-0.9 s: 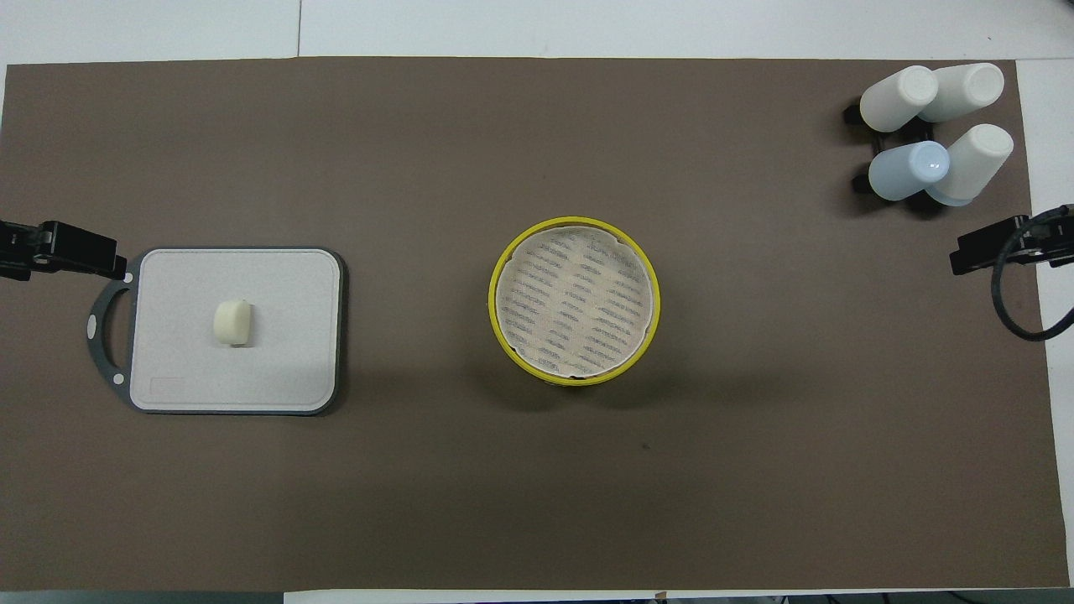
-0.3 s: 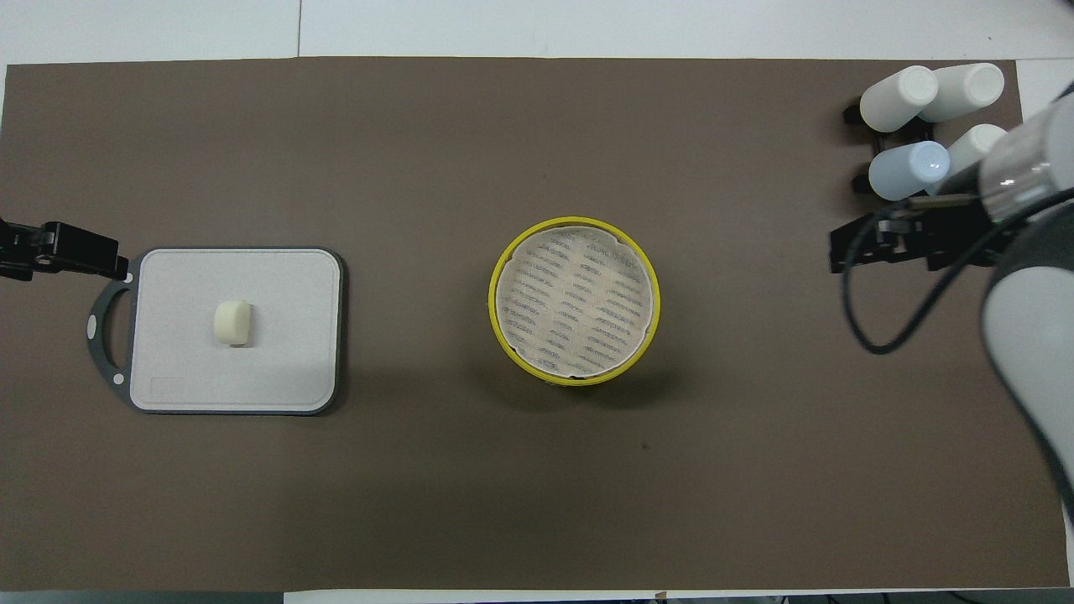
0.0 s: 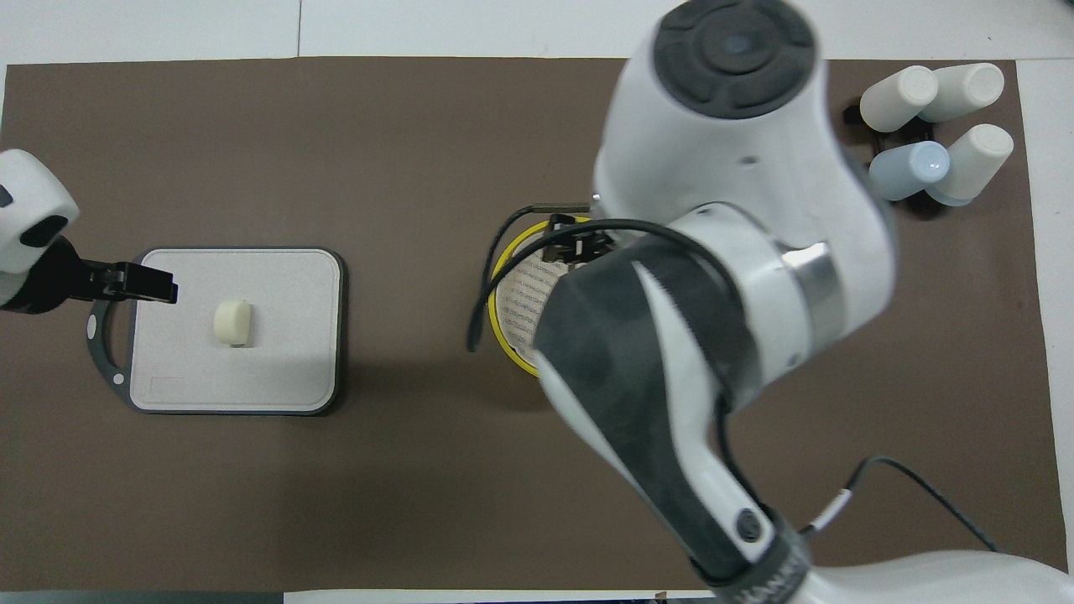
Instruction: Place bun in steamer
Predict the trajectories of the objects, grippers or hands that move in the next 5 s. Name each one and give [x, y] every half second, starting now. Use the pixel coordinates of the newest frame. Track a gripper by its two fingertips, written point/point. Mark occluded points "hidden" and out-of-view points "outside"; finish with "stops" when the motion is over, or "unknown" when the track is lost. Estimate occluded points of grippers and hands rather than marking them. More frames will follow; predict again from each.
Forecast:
small white bun: [233, 322] [233, 322] [233, 322] [236, 322] [243, 302] [401, 291] hidden hidden hidden [550, 290] hidden
yellow-rimmed woven steamer lid: [574, 300] [574, 300] [574, 300] [574, 300] [616, 290] [777, 237] [888, 217] [877, 223] [873, 223] hidden [586, 279]
robot's left gripper: [166, 290]/[87, 289] [240, 335]/[177, 328] [260, 327]/[201, 320] [248, 321]/[221, 318] [247, 303]/[222, 303] [386, 248]/[358, 255] [566, 296]/[541, 303] [562, 287]/[537, 291] [573, 281]/[512, 290] [394, 243]/[321, 263] [188, 242]/[104, 252]
robot's right gripper: [661, 264]/[576, 261] [522, 282]/[452, 283] [509, 300]/[459, 303] [495, 311]/[487, 311] [517, 304]/[511, 305] [668, 243]/[661, 244] [782, 246]/[776, 248] [781, 258]/[774, 259] [778, 257]/[771, 259] [696, 244]/[689, 246] [523, 282]/[517, 283]

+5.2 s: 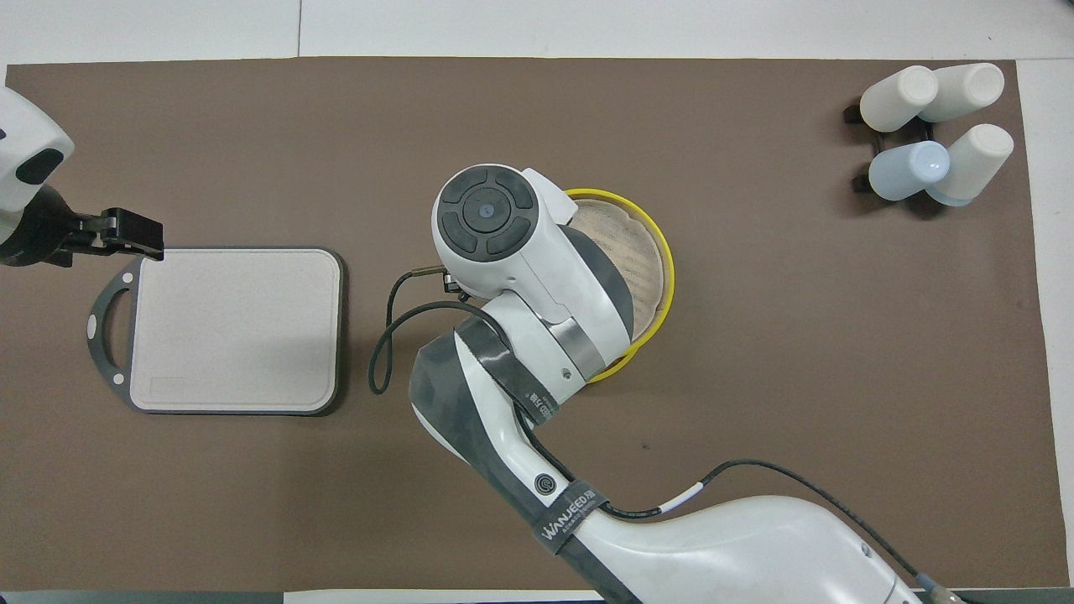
yellow-rimmed woven steamer lid: [586, 279] [577, 285] [576, 294] stops
robot's left gripper: [154, 249]/[67, 255] [139, 262]/[49, 266] [142, 262]/[53, 266] [143, 265]/[54, 270] [141, 259]/[52, 264] stops
robot's right gripper: [506, 283]/[500, 284] [496, 296]/[490, 296] [497, 306]/[491, 306] [504, 310]/[498, 311] [497, 308]/[492, 309] [496, 307]/[491, 307] [530, 300]/[476, 305] [612, 254]/[541, 251] [854, 239]/[772, 235] [1033, 291]/[944, 291] [1022, 286]/[932, 288]

